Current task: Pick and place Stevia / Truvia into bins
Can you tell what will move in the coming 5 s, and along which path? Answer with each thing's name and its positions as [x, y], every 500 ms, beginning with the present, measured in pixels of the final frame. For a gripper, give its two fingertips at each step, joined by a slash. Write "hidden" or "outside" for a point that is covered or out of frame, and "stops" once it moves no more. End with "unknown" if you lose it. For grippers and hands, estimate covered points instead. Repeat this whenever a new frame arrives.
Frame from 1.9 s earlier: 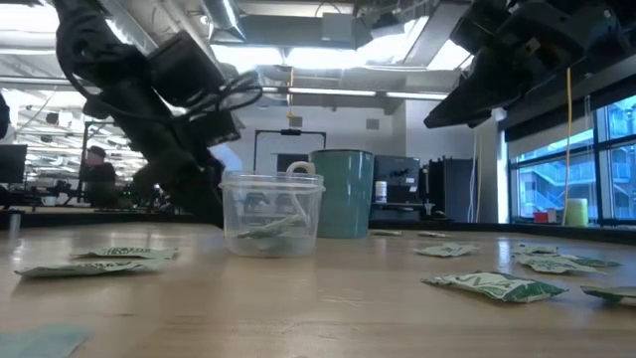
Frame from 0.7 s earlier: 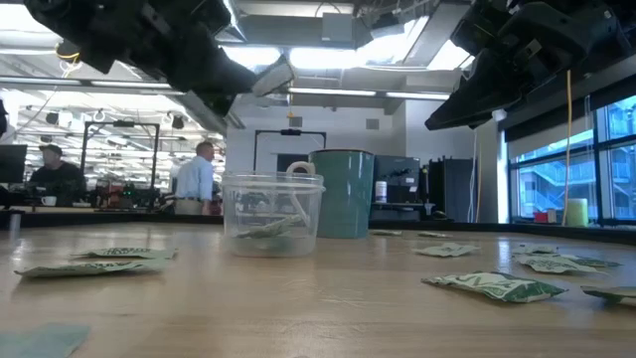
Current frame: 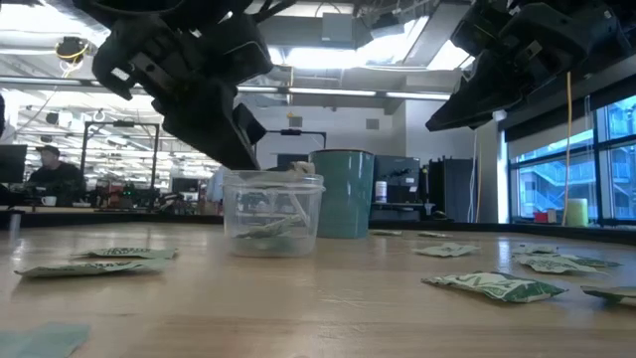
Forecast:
pale green sweetener packet: [278, 176] [271, 225] stops
pale green Stevia packet: [126, 254] [126, 254] [126, 254] [126, 254] [126, 254] [126, 254] [126, 254] [126, 254] [130, 253] [167, 194] [221, 97]
robot's left gripper: [256, 174]/[255, 173] [242, 147]/[236, 143] [227, 19]/[221, 13] outside outside [198, 25]/[191, 19] [184, 119]/[175, 114] [163, 192]/[151, 189] [155, 250]/[132, 249] [137, 255]/[133, 255] [228, 92]/[227, 91]
robot's right gripper: [433, 121]/[427, 127] [434, 124]/[429, 129] [434, 123]/[429, 129] [434, 123]/[429, 129] [434, 123]/[429, 129] [434, 123]/[429, 129] [422, 107]/[418, 114] [418, 99]/[415, 108] stops

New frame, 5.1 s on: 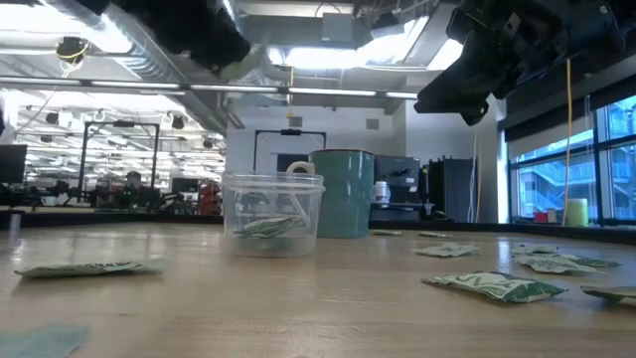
pale green Stevia packet: [241, 66] [260, 151] [265, 184] [270, 216] [271, 223] stops
pale green Stevia packet: [447, 250] [447, 250] [447, 250] [447, 250] [447, 250] [445, 249] [441, 248] [377, 162] [317, 128] [290, 166] [264, 205]
robot's left gripper: [252, 61]/[251, 59] [268, 147]/[266, 146] [273, 156]/[266, 154] [252, 66]/[246, 62] [227, 76]/[223, 73] [224, 95]/[220, 93] stops
robot's right gripper: [418, 100]/[415, 109] [418, 100]/[415, 109] [418, 101]/[415, 110] [416, 96]/[413, 105] [425, 176]/[418, 179] [449, 253]/[441, 252] [445, 257]/[444, 257] [381, 158]/[381, 159] [294, 124]/[294, 124] [280, 172]/[280, 172] [332, 146]/[328, 148]

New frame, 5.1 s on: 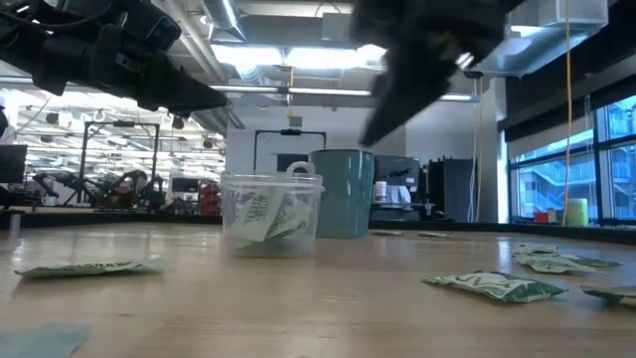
pale green Stevia packet: [535, 250] [535, 250] [532, 249] [529, 248] [415, 151] [328, 120] [288, 177] [282, 201] [281, 207] stops
robot's right gripper: [367, 141]/[363, 145] [492, 199]/[490, 201] [533, 242]/[528, 241] [537, 256]/[536, 255] [413, 132]/[413, 133] [310, 123]/[309, 123] [296, 172]/[296, 172] [362, 151]/[356, 154] [490, 216]/[482, 218] [564, 256]/[552, 253] [558, 254]/[557, 254]

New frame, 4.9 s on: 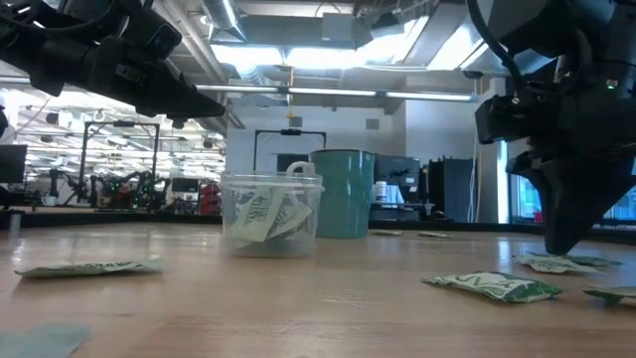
green and white Truvia packet: [578, 261] [579, 260] [579, 260] [581, 256] [585, 257] [588, 259] [588, 259] [570, 242] [552, 226] [421, 120] [307, 85]
robot's right gripper: [559, 255]/[557, 254] [557, 254]/[557, 254] [560, 255]/[557, 254] [572, 270]/[571, 270] [550, 233]/[550, 233] [569, 217]/[566, 217] [599, 243]/[587, 240] [592, 265]/[580, 260] [583, 259]/[583, 259] [407, 126]/[406, 126] [296, 48]/[295, 49]

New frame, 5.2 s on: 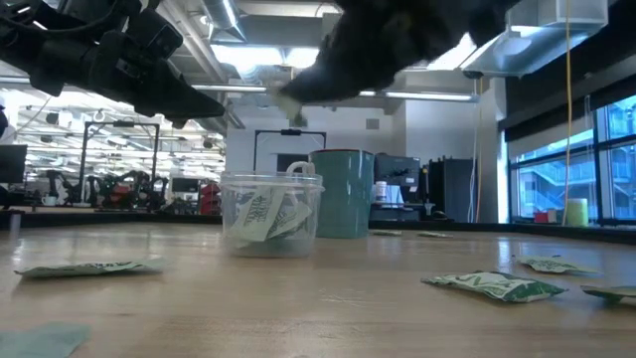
green and white Truvia packet: [287, 106] [278, 140] [271, 166] [264, 211] stops
pale green Stevia packet: [89, 268] [89, 268] [89, 268] [89, 268] [89, 268] [89, 268] [89, 268] [84, 267] [103, 256] [165, 232] [227, 208]
robot's left gripper: [223, 109]/[220, 107] [217, 125]/[214, 123] [214, 131]/[210, 129] [212, 135]/[208, 134] [135, 67]/[119, 64] [145, 5]/outside [95, 181]/[56, 179] [69, 285]/[45, 289] [54, 215]/[53, 215] [249, 109]/[249, 109] [261, 179]/[261, 179]
robot's right gripper: [281, 97]/[280, 98] [276, 165]/[275, 165] [275, 162]/[274, 162] [271, 146]/[272, 150] [366, 69]/[369, 77] [408, 123]/[411, 127] [418, 104]/[418, 113] stops

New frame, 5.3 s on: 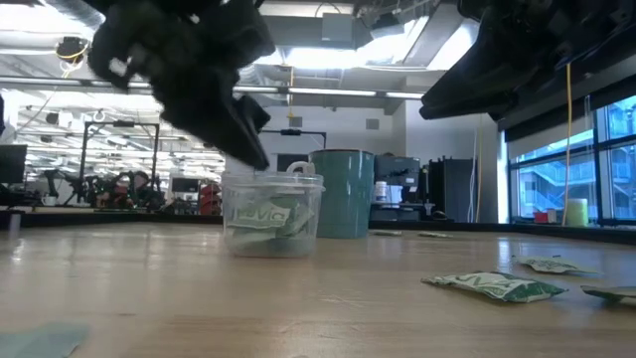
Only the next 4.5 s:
pale green Stevia packet: [555, 265] [555, 265] [555, 265] [555, 265] [555, 265] [556, 265] [536, 252] [433, 187] [331, 122] [269, 83]
robot's left gripper: [262, 166]/[257, 164] [209, 74]/[198, 64] [190, 11]/outside [196, 31]/[186, 21] [194, 44]/[183, 35] [188, 48]/[178, 38] [188, 51]/[177, 41] [188, 51]/[177, 42] [181, 46]/[169, 36] [162, 44]/[148, 33]
robot's right gripper: [423, 104]/[422, 114] [499, 152]/[489, 165] [525, 176]/[519, 184] [521, 147]/[507, 168] [515, 156]/[504, 165] [545, 252]/[532, 247] [555, 279]/[546, 274] [548, 266]/[547, 265] [334, 88]/[334, 88] [259, 140]/[259, 140]

